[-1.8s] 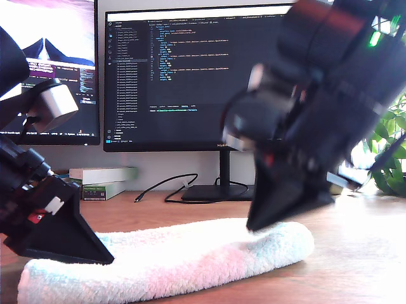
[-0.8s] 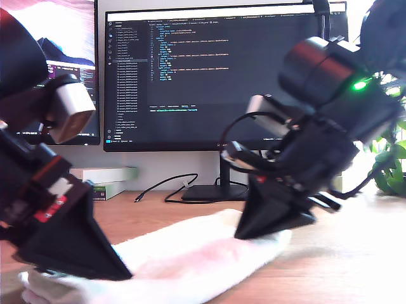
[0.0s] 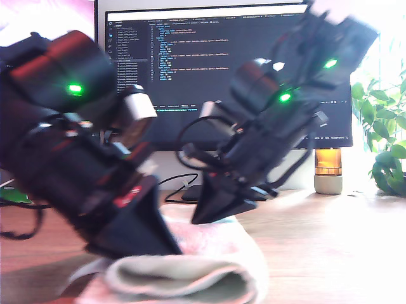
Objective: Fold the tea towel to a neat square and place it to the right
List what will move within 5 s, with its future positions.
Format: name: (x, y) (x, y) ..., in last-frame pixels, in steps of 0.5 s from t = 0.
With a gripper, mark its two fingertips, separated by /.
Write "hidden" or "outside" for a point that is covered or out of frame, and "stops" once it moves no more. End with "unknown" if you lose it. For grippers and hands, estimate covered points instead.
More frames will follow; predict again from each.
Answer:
left gripper: (180, 259)/(183, 255) (185, 258)/(187, 255) (181, 220)/(185, 215) (176, 203)/(180, 199) (167, 166)/(170, 161) (171, 200)/(174, 195) (174, 235)/(178, 229) (175, 250)/(179, 245) (174, 254)/(179, 248) (174, 258)/(178, 252) (174, 243)/(179, 237)
right gripper: (192, 222)/(196, 224) (191, 220)/(195, 222) (199, 198)/(204, 200) (218, 156)/(223, 158) (277, 77)/(281, 81) (288, 124)/(294, 131) (299, 172)/(307, 180) (292, 205)/(303, 217) (273, 228)/(287, 244) (255, 251)/(271, 272) (256, 270)/(280, 294)

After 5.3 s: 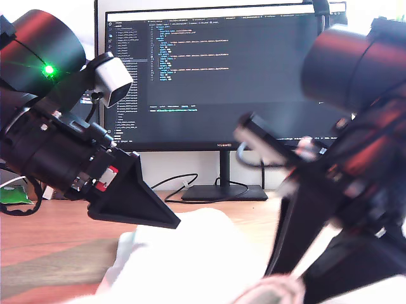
pastel tea towel: (197, 269) (238, 269) (251, 253) (231, 247) (219, 245) (212, 244) (206, 248) (202, 257) (195, 258) (188, 260) (177, 262)
left gripper: (175, 227)/(180, 222) (170, 255)/(173, 251) (186, 263)/(189, 260) (200, 271)/(203, 268) (204, 276)/(207, 272) (207, 279)/(210, 275) (208, 281)/(211, 277) (208, 281)/(211, 277) (196, 255)/(199, 251) (162, 247)/(166, 241) (126, 238)/(130, 233)
right gripper: (264, 280)/(294, 303) (315, 255)/(355, 279) (301, 176)/(328, 198) (278, 161)/(295, 182) (256, 161)/(270, 180) (235, 161)/(247, 178) (214, 170)/(226, 190) (193, 193)/(206, 223) (169, 199)/(188, 230) (148, 202)/(178, 224) (134, 197)/(166, 216)

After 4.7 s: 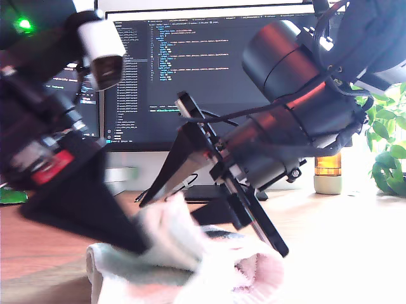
pastel tea towel: (185, 263) (171, 261) (171, 261) (171, 261) (171, 261) (171, 262) (170, 265) (162, 265) (157, 267) (156, 267) (165, 247)
left gripper: (144, 253)/(149, 247) (114, 229)/(118, 224) (114, 216)/(119, 211) (129, 177)/(133, 172) (159, 185)/(164, 180) (171, 219)/(176, 214) (137, 260)/(142, 254) (114, 269)/(119, 263) (107, 274)/(112, 268) (105, 260)/(110, 254) (89, 205)/(95, 200)
right gripper: (140, 205)/(176, 223) (130, 192)/(159, 212) (154, 194)/(176, 234) (155, 189)/(172, 218) (171, 201)/(179, 206) (200, 208)/(206, 215) (182, 194)/(185, 198) (165, 212)/(170, 219) (144, 246)/(149, 252) (130, 262)/(135, 267) (157, 235)/(161, 239)

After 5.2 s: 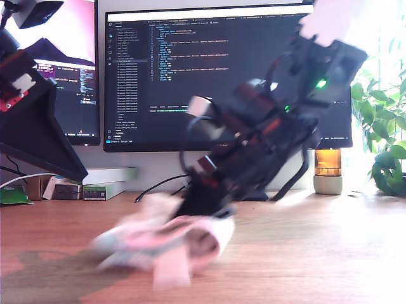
pastel tea towel: (169, 236) (311, 212) (381, 227) (388, 232) (395, 236) (402, 241) stops
left gripper: (82, 181)/(87, 175) (82, 181)/(87, 175) (86, 175)/(91, 170) (85, 155)/(90, 150) (84, 135)/(89, 130) (84, 115)/(88, 110) outside outside outside outside outside
right gripper: (170, 222)/(174, 225) (308, 203)/(313, 204) (395, 219)/(400, 220) (392, 186)/(397, 187) (389, 153)/(394, 154) (386, 120)/(391, 122) outside outside outside outside outside

